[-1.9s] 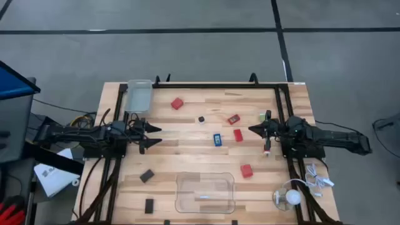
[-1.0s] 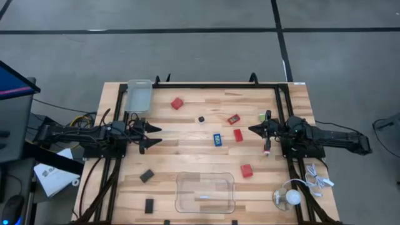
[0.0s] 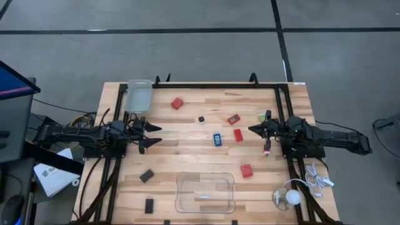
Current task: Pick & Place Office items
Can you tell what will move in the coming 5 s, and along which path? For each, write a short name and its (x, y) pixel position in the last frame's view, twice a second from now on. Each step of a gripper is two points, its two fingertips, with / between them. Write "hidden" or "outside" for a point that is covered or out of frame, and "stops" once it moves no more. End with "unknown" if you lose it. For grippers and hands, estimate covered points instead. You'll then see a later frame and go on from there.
robot's left gripper: (162, 129)/(163, 139) (158, 117)/(158, 127) (154, 115)/(152, 125) (160, 126)/(155, 137) (163, 123)/(159, 133) (167, 126)/(163, 136) (168, 129)/(162, 140) (164, 146)/(154, 158) (162, 144)/(152, 157) stops
robot's right gripper: (248, 128)/(248, 128) (248, 128)/(248, 128) (248, 126)/(248, 126) (260, 112)/(260, 112) (260, 125)/(260, 125) (259, 138)/(259, 138) (266, 106)/(266, 106) (265, 109)/(265, 109) (266, 105)/(266, 105) (276, 109)/(276, 109) (252, 87)/(262, 81)

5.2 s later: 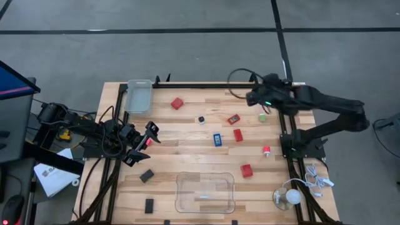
green and white stamp: (262, 117) (262, 117) (262, 117) (262, 117) (262, 117) (262, 117) (262, 118) hidden (229, 133) (220, 173) (214, 193)
robot's right gripper: (253, 86)/(265, 81) (269, 99)/(280, 95) (264, 111)/(274, 109) (259, 117)/(269, 115) (257, 118)/(266, 116) (258, 116)/(265, 115) (260, 118)/(264, 117) (249, 124)/(253, 123) (227, 138)/(228, 134) (218, 183)/(217, 177) (206, 197)/(206, 190)

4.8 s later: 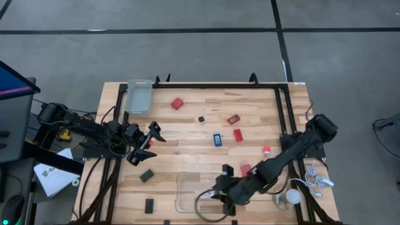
robot's right gripper: (211, 195)/(211, 189) (209, 191)/(209, 185) (212, 190)/(212, 185) (212, 190)/(213, 184) (212, 189)/(212, 184) (211, 193)/(212, 187) (211, 195)/(212, 189) (211, 194)/(212, 188) (210, 194)/(210, 186) (206, 195)/(206, 186) (198, 179)/(199, 174)

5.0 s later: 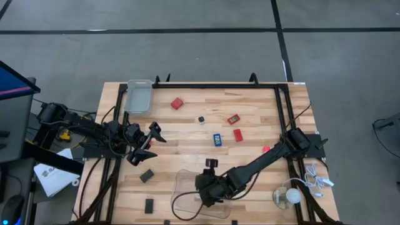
robot's right gripper: (198, 179)/(199, 174) (193, 166)/(193, 166) (187, 165)/(187, 165) (186, 168)/(186, 168) (187, 172)/(187, 172) (200, 156)/(200, 156) (241, 152)/(241, 152) (266, 155)/(266, 155) (266, 133)/(272, 130) (268, 143)/(278, 139) (263, 147)/(273, 144)

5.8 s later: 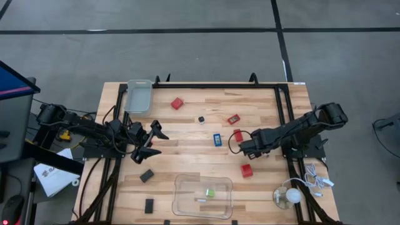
pink and white stamp: (267, 151) hidden hidden hidden hidden (219, 185) (211, 196) hidden hidden hidden hidden
robot's right gripper: (260, 152)/(269, 148) (259, 155)/(268, 151) (262, 155)/(266, 153) (250, 147)/(255, 145) (226, 156)/(230, 152) (216, 193)/(216, 187) (209, 201)/(210, 195) (213, 200)/(215, 194) (218, 197)/(219, 191) (216, 196)/(219, 187) (213, 190)/(216, 181)

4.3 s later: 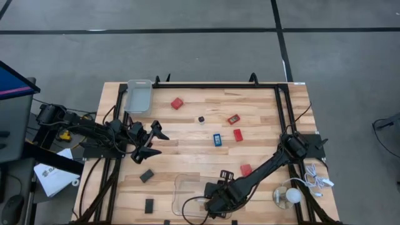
robot's right gripper: (217, 195)/(219, 189) (214, 195)/(217, 185) (234, 171)/(241, 163) (250, 168)/(259, 161) (248, 163)/(257, 159) (244, 171)/(253, 167) (243, 176)/(252, 172) (244, 173)/(251, 170) (246, 167)/(249, 165) (225, 166)/(227, 163) (214, 204)/(214, 199)

